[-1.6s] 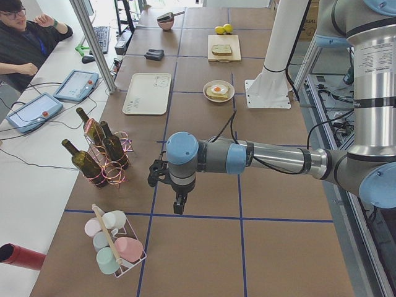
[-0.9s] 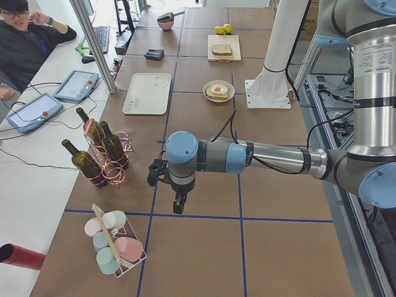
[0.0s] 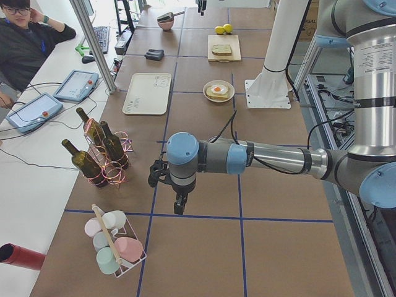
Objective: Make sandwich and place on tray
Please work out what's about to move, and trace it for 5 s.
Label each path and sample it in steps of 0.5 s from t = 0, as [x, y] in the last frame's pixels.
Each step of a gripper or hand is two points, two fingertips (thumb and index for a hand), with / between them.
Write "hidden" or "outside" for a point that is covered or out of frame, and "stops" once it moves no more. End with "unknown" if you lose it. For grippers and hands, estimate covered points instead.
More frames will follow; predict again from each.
top bread slice: [222, 50] [222, 50] [222, 50] [222, 50] [222, 50] [222, 50] [222, 50] [217, 53] [212, 56] [209, 63] [212, 73]
hand on the left: [11, 101]/[12, 106] [11, 100]/[13, 105] [11, 99]/[13, 104] [11, 99]/[14, 103] [14, 99]/[15, 103] [14, 99]/[15, 103] [14, 99]/[15, 103] [14, 99]/[15, 103] [14, 99]/[15, 103] [14, 99]/[15, 103] [19, 89]/[20, 92]
hand on the right: [30, 19]/[28, 12] [30, 18]/[28, 11] [29, 17]/[27, 9] [29, 15]/[26, 7] [30, 13]/[27, 5] [30, 15]/[26, 8] [29, 17]/[26, 11] [29, 17]/[25, 10] [29, 16]/[25, 9] [34, 8]/[31, 3] [40, 23]/[37, 22]
robot's right gripper: [204, 19]/[201, 16] [212, 33]/[211, 30] [217, 43]/[217, 40] [220, 47]/[219, 45] [221, 49]/[221, 47] [222, 49]/[221, 48] [221, 48]/[221, 48] [221, 46]/[221, 46] [214, 51]/[214, 51] [208, 59]/[208, 59] [215, 74]/[215, 74]

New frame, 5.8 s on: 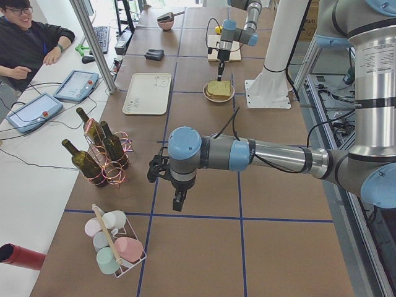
hand on the left: [28, 69]/[30, 71] [37, 60]/[39, 63] [45, 52]/[47, 55] [52, 44]/[54, 47] [46, 39]/[47, 40] [41, 35]/[40, 34] [39, 27]/[39, 26] [43, 26]/[46, 27] [49, 29]/[54, 34] [39, 27]/[43, 28] [27, 24]/[30, 22]
hand on the right: [47, 58]/[45, 63] [49, 56]/[46, 61] [50, 55]/[48, 59] [51, 54]/[49, 57] [51, 52]/[49, 56] [50, 51]/[48, 55] [51, 50]/[49, 54] [51, 50]/[49, 55] [51, 51]/[49, 56] stops
robot's left gripper: [179, 207]/[186, 185] [179, 207]/[186, 185] [177, 205]/[184, 183] [160, 192]/[170, 171] [153, 174]/[166, 156] [166, 144]/[179, 129] [191, 125]/[197, 110] [209, 112]/[211, 99] [218, 105]/[218, 97] [218, 104]/[218, 98] [219, 105]/[219, 101]
robot's right gripper: [219, 83]/[219, 82] [216, 81]/[216, 80] [205, 70]/[206, 66] [193, 48]/[192, 43] [195, 23]/[192, 18] [201, 9]/[199, 4] stops

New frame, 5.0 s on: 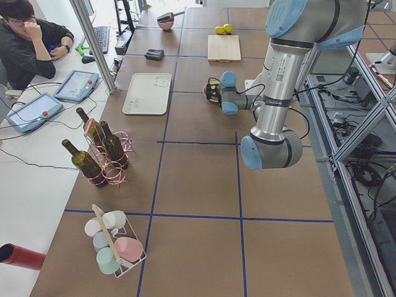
top bread slice: [218, 88] [212, 86] [207, 83] [199, 79] [172, 70] [163, 76] [154, 82] [147, 87] stops
round white plate: [218, 92] [213, 89] [208, 86] [200, 83] [173, 73] [164, 79] [155, 85] [147, 90] stops
bread slice with fried egg: [217, 92] [212, 89] [207, 86] [199, 83] [172, 73] [162, 79] [154, 85] [146, 91] stops
hand on the left: [27, 24]/[29, 21] [27, 25]/[30, 22] [28, 26]/[31, 24] [28, 27]/[32, 25] [28, 27]/[32, 25] [35, 28]/[39, 28] [41, 29]/[46, 32] [46, 30]/[52, 35] [45, 30]/[51, 36] stops
robot's left gripper: [220, 105]/[220, 101] [220, 103]/[220, 102] [219, 100]/[219, 100] [202, 94]/[202, 94] [176, 83]/[176, 82] [155, 86]/[155, 85] [148, 99]/[148, 99] [146, 100]/[146, 97] [140, 96]/[143, 86] [144, 97]/[149, 84] [143, 116]/[153, 103]

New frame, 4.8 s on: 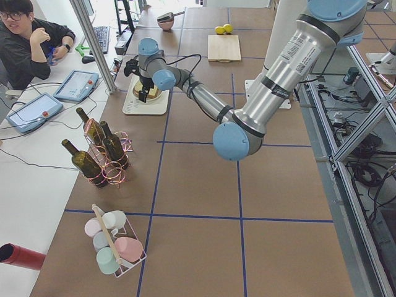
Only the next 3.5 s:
hand on the left: [43, 30]/[49, 37] [44, 30]/[49, 37] [43, 30]/[49, 37] [42, 29]/[48, 36] [41, 28]/[47, 35] [32, 28]/[36, 31] [23, 28]/[25, 27] [15, 27]/[15, 24]
robot's left gripper: [145, 102]/[152, 90] [141, 140]/[153, 126] [160, 190]/[168, 170] [172, 204]/[176, 182] [174, 206]/[178, 185] [181, 212]/[186, 190] stops

